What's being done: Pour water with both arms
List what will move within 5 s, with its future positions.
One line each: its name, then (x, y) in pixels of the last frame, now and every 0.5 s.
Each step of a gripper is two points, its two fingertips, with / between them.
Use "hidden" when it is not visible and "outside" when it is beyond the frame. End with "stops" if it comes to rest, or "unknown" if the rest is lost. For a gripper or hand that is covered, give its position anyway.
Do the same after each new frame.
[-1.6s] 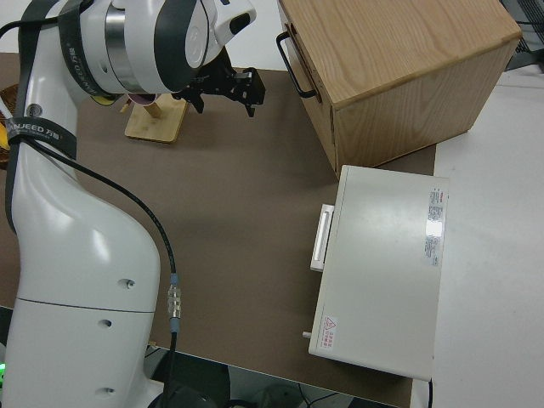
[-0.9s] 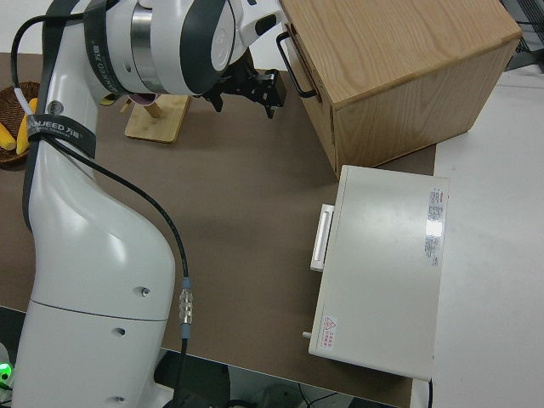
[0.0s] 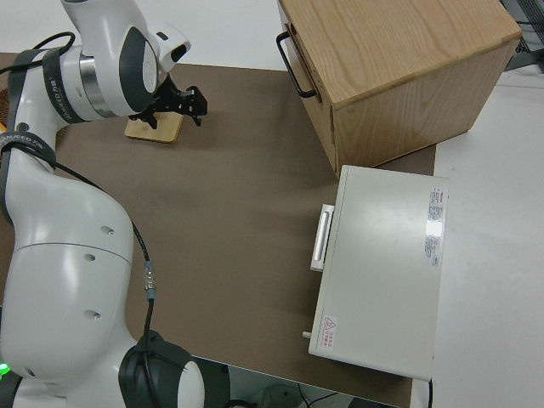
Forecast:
pink mug: hidden hidden (150, 87) hidden hidden hidden hidden hidden (88, 178) (83, 184) (75, 194)
robot's right gripper: (198, 123)/(158, 126) (188, 110)/(151, 114) (178, 89)/(144, 97) (176, 72)/(154, 80) (167, 74)/(158, 77) (166, 75)/(164, 75) (191, 67)/(189, 68) (219, 107)/(217, 107) (134, 163)/(132, 163) (82, 197)/(80, 196) (82, 201)/(76, 199)

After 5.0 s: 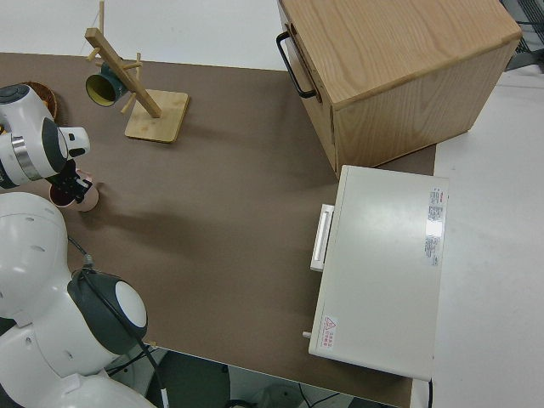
water bottle with white top and dark base: hidden hidden hidden (4, 188) (18, 204) (29, 216) stops
robot's left gripper: outside outside outside outside (22, 208)/(6, 199) (40, 218)/(25, 209) (46, 220)/(31, 212) (47, 216)/(32, 208) (46, 216)/(31, 209) (43, 217)/(28, 209) (39, 215)/(22, 208)
robot's right gripper: (82, 201)/(76, 199) (99, 172)/(69, 162) (200, 118)/(162, 111) (253, 108)/(210, 103) stops

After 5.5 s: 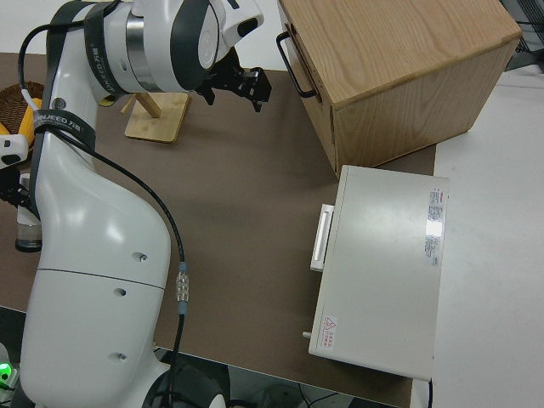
water bottle with white top and dark base: (30, 213) (30, 211) (31, 211) (32, 212) (32, 212) (20, 198) hidden hidden hidden hidden hidden
robot's left gripper: (38, 214)/(21, 207) (38, 212)/(21, 206) (43, 208)/(26, 202) (45, 206)/(28, 200) (42, 212)/(25, 205) (21, 189)/(3, 186) outside outside outside outside outside

